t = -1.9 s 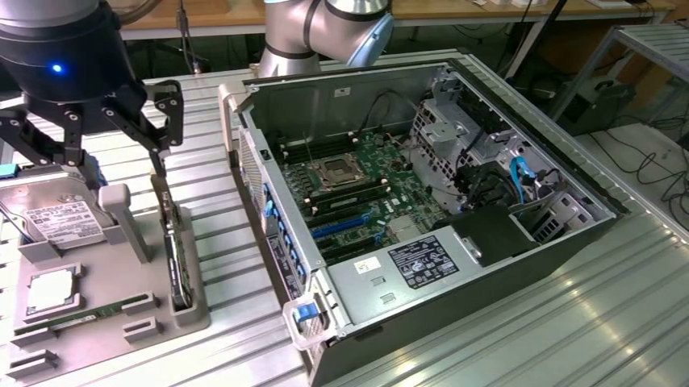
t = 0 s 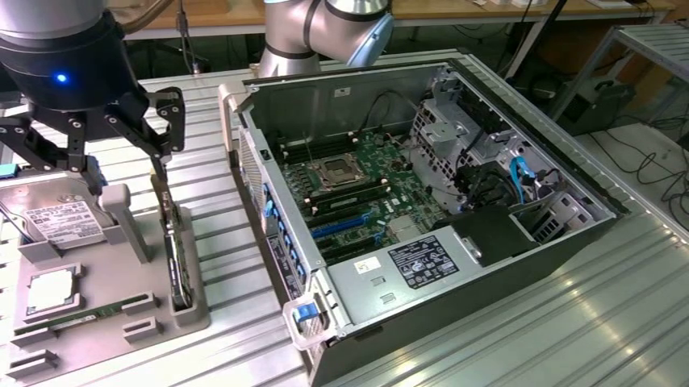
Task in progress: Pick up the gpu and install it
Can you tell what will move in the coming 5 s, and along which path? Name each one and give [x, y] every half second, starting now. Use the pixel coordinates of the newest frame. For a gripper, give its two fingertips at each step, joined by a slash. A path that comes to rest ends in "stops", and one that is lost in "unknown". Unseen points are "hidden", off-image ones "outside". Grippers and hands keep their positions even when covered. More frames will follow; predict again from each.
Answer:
gripper: [161, 179]/[103, 189] [162, 181]/[103, 191] [163, 184]/[104, 194] [163, 187]/[105, 198] [164, 190]/[105, 201] [165, 192]/[106, 204] [165, 193]/[106, 205] [165, 195]/[107, 207] [166, 196]/[107, 208] stops

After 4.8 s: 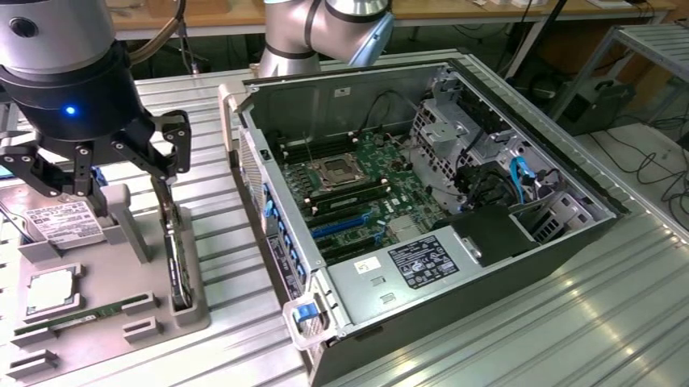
gripper: [167, 199]/[108, 211] [167, 201]/[109, 213] [168, 203]/[109, 215] [168, 204]/[110, 217] [169, 206]/[111, 219] [169, 208]/[111, 221] [170, 211]/[112, 224] [170, 212]/[113, 225] [171, 213]/[113, 226] stops

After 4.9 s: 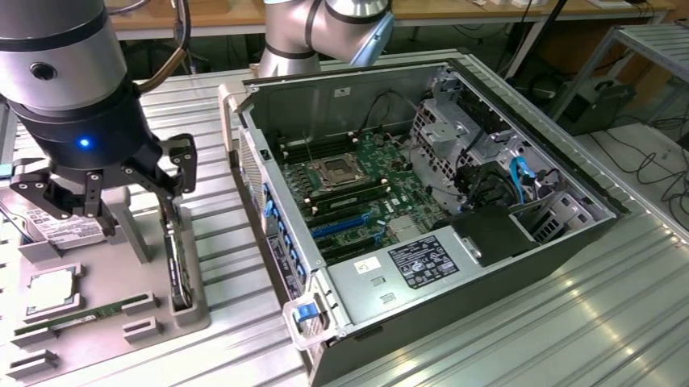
gripper: [172, 217]/[116, 230] [176, 221]/[121, 234] [191, 245]/[142, 258] [190, 259]/[164, 266] [187, 260]/[167, 265] [184, 261]/[170, 265] [185, 261]/[170, 265] [184, 261]/[170, 265] [184, 259]/[169, 263] [183, 255]/[168, 260] [181, 252]/[166, 256]

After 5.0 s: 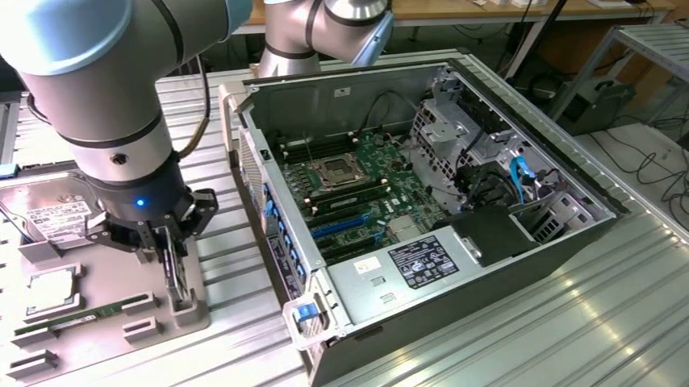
graphics card: [171, 243] [169, 240] [167, 236] [165, 233] [164, 231] [163, 228] [161, 225] [160, 223] [158, 220] [157, 217] [155, 214]
gripper: [181, 252]/[166, 256] [180, 248]/[165, 253] [178, 244]/[163, 248] [177, 241]/[161, 245] [176, 238]/[160, 242] [175, 235]/[159, 239] [174, 232]/[157, 236] [172, 228]/[156, 233] [171, 225]/[154, 229] [169, 220]/[152, 224] [168, 216]/[150, 220]

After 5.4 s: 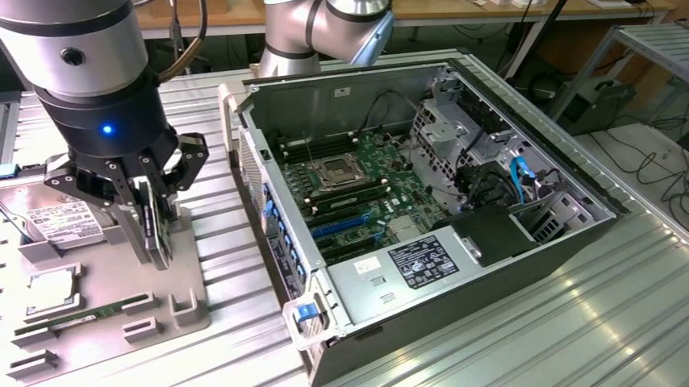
graphics card: [154, 212] [152, 209] [151, 207] [151, 207] [151, 206] [150, 205] [149, 203] stops
gripper: [167, 213]/[149, 217] [165, 209]/[147, 214] [165, 209]/[147, 213] [165, 209]/[147, 213] [165, 208]/[146, 212] [164, 206]/[145, 210] [163, 204]/[145, 208] stops

